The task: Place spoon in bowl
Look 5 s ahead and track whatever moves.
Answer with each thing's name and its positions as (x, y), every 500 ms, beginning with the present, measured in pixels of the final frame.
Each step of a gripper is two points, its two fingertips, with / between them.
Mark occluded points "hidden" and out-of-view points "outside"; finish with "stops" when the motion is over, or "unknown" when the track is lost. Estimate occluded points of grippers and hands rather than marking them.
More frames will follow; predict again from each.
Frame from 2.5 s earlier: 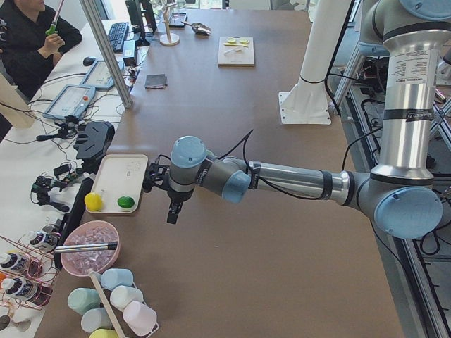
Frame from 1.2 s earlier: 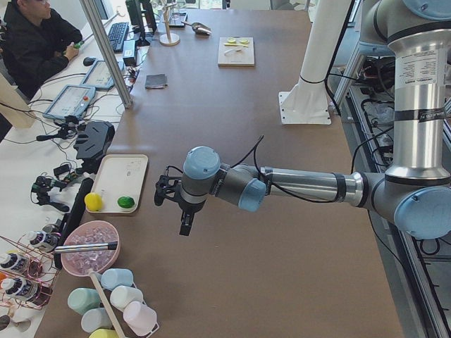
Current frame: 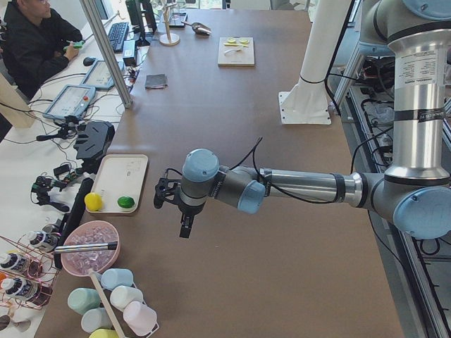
light green bowl: hidden hidden hidden (200, 167) (200, 166) (200, 157) (201, 132) (202, 108) (204, 104) (206, 104) (208, 104)
left gripper: (184, 237)/(185, 232) (187, 218)/(188, 212) (190, 198)/(191, 193) (192, 182)/(194, 178) (195, 180)/(196, 176) (198, 170)/(199, 167) (202, 144)/(202, 141) (206, 118)/(206, 115) (209, 114)/(209, 111) (211, 114)/(211, 111) (211, 111)/(213, 109)

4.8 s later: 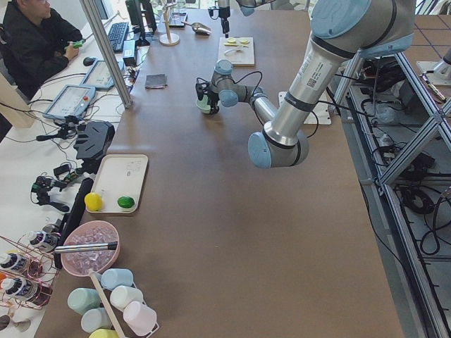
white spoon: (233, 51) (233, 51) (233, 51) (233, 51) (233, 50) (232, 48) (229, 46) (226, 56) (219, 69) (212, 83) (207, 94)
left gripper: (213, 114)/(213, 111) (209, 106)/(212, 104) (207, 105)/(211, 104) (206, 105)/(210, 104) (204, 105)/(208, 104) (200, 109)/(204, 107) (188, 123)/(191, 122) (170, 145)/(173, 144) (168, 162)/(171, 161) (166, 179)/(168, 177) (164, 191)/(166, 188)
right gripper: (227, 38)/(227, 35) (230, 49)/(230, 46) (231, 51)/(231, 48) (232, 52)/(232, 49) (231, 52)/(231, 49) (229, 50)/(229, 48) (225, 47)/(225, 45) (221, 57)/(221, 55) (214, 70)/(214, 68) (206, 84)/(206, 81) (202, 93)/(202, 91)

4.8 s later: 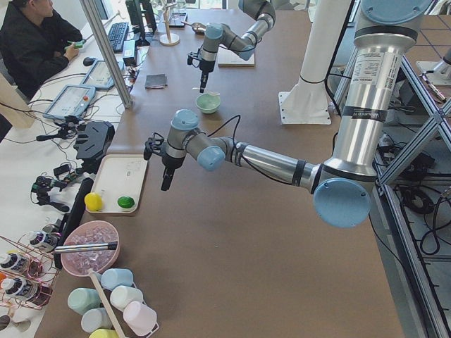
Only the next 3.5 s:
white spoon: (207, 92) (205, 97) (203, 101) stops
left gripper: (164, 190)/(166, 188) (164, 191)/(167, 189) (164, 192)/(167, 190) (164, 196)/(166, 193) (163, 204)/(166, 201) (163, 229)/(165, 225) (166, 243)/(167, 239) (170, 245)/(171, 240)
right gripper: (202, 92)/(202, 90) (202, 96)/(202, 93) (202, 99)/(202, 96) (200, 89)/(201, 86) (200, 65)/(200, 62) (206, 32)/(207, 30) (210, 15)/(210, 13) outside

